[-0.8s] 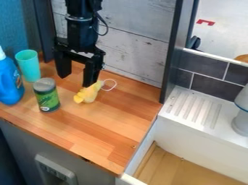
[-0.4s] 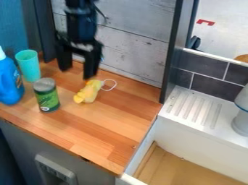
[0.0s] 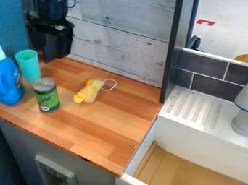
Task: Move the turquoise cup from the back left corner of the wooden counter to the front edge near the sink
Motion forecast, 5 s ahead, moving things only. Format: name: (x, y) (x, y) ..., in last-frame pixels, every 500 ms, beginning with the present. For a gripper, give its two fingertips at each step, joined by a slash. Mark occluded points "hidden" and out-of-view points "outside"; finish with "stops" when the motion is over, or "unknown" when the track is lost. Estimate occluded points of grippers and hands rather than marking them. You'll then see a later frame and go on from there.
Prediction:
turquoise plastic cup: (29, 65) (29, 65) (29, 65) (29, 66) (29, 66) (28, 58) (44, 43) (90, 63) (105, 97) (106, 115) (100, 118)
black robot gripper: (38, 49)/(58, 58) (26, 45)/(46, 52) (22, 47)/(43, 54) (26, 54)/(44, 61) (30, 59)/(41, 64) (29, 52)/(36, 56) (44, 36)/(51, 41) (90, 55)/(96, 61) (106, 90)/(112, 97) (106, 112)/(112, 119) (100, 105)/(109, 113)

